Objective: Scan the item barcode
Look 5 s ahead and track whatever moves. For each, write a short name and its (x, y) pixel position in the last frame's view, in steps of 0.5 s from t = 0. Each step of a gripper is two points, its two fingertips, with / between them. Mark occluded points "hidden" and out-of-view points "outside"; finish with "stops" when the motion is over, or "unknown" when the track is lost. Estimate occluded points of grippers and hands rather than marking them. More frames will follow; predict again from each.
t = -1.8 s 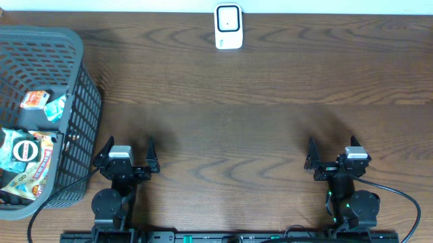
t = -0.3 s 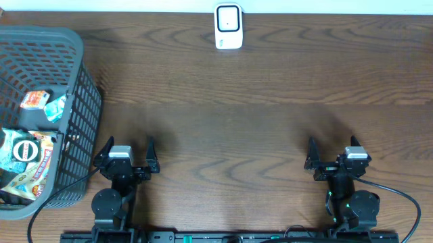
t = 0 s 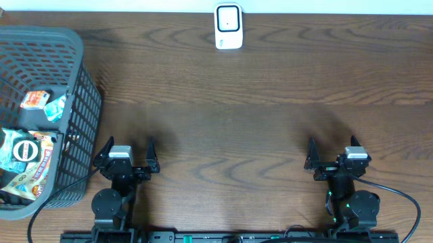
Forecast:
left gripper: (112, 136)/(152, 137) (112, 136)/(152, 137) (112, 136)/(152, 137) (112, 136)/(152, 137) (133, 130)/(170, 140) (124, 120)/(168, 142) (55, 75)/(94, 87) (0, 39)/(34, 42) outside (6, 110)/(31, 119) (15, 118)/(38, 128)

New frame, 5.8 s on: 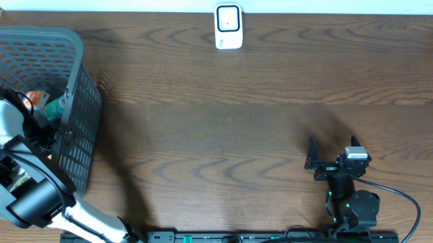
pale yellow snack bag: (33, 166) (33, 166) (24, 126) (8, 68) (101, 32) (194, 66) (234, 86) (244, 91) stops
left gripper: (29, 132)/(50, 141) (37, 134)/(46, 138) (11, 115)/(20, 119) outside (71, 22)/(83, 26) (185, 54)/(193, 61) (232, 68)/(246, 78) (202, 59)/(223, 72) (138, 41)/(164, 55) (15, 63)/(45, 79) (5, 98)/(25, 108)

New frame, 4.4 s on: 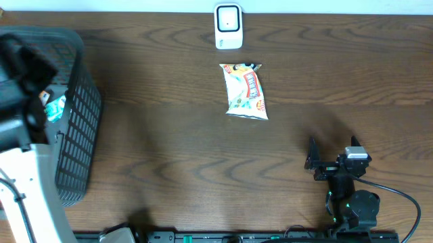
small teal tissue pack: (55, 108) (55, 108) (55, 108) (55, 108) (55, 108) (55, 108) (54, 112) (46, 102) (18, 76) (70, 46) (211, 43)
left gripper: (19, 54)/(51, 71) (0, 100)/(20, 109) (24, 88)/(45, 102) (37, 92)/(54, 105) (41, 95)/(58, 108) (44, 95)/(60, 109) (47, 101)/(61, 114) (40, 96)/(56, 108) (13, 76)/(28, 84) (60, 45)/(76, 56) (202, 37)/(210, 52)

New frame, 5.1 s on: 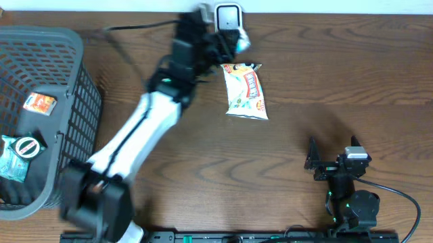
small teal tissue pack: (239, 42) (270, 70) (277, 103) stops
left gripper: (230, 36)/(237, 51) (265, 61)/(271, 77) (266, 59)/(272, 76) (187, 37)/(195, 61) (74, 43)/(91, 66) (37, 66)/(58, 89) (33, 83)/(52, 109) (40, 88)/(53, 110) (43, 88)/(54, 104) (41, 79)/(53, 94) (34, 66)/(48, 80)

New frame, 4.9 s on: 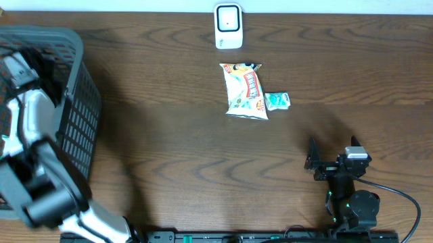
small orange tissue pack: hidden hidden (186, 24) (262, 61) (272, 69) (282, 76) stops
left gripper: (39, 70)/(51, 85) (14, 54)/(32, 62) (178, 22)/(187, 39) (254, 57)/(262, 70) (244, 53)/(257, 67) (235, 49)/(252, 64) (96, 47)/(123, 59) (28, 67)/(57, 78) (13, 102)/(41, 114) (15, 123)/(40, 134) (19, 131)/(45, 141)

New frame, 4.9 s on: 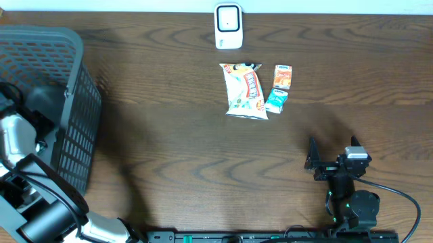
left gripper: (19, 130)/(45, 140) (19, 134)/(45, 144) (20, 136)/(46, 146) (21, 137)/(45, 146) (17, 126)/(40, 137) (8, 108)/(31, 119) (43, 60)/(67, 73) (146, 63)/(171, 68) (176, 71)/(201, 75) (188, 79)/(212, 83) (186, 81)/(221, 86)

